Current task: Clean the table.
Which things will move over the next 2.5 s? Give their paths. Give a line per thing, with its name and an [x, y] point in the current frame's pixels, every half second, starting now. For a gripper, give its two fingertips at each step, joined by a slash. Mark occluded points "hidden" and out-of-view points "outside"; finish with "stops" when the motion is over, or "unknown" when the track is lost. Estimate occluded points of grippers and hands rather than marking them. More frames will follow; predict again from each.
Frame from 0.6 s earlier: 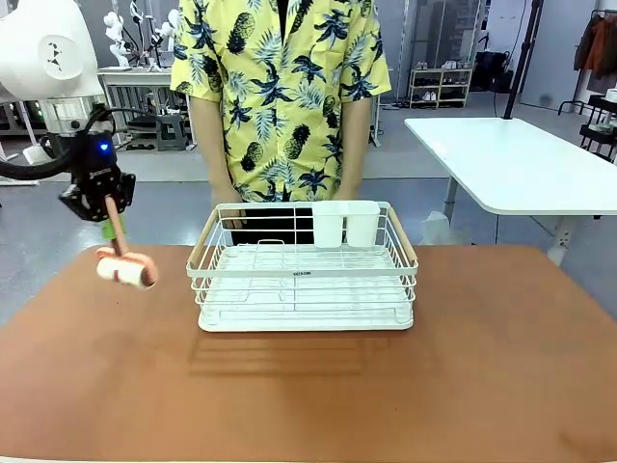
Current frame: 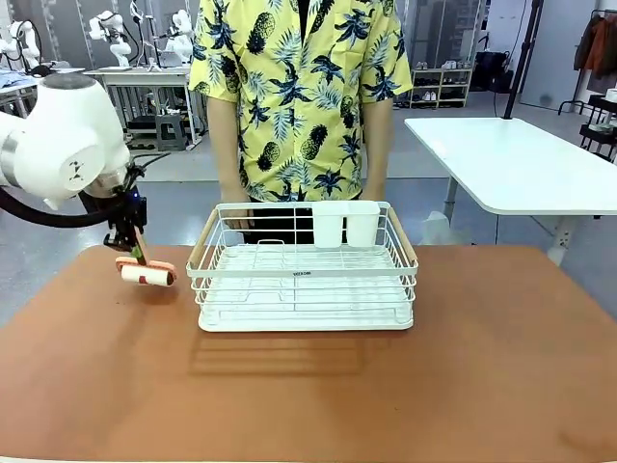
pink lint roller: [146, 267] [139, 273] [138, 276] [137, 285] [136, 290] [136, 290]
robot's left gripper: [139, 247]/[135, 254] [137, 243]/[126, 264] [134, 244]/[120, 269] [113, 232]/[94, 261] stops

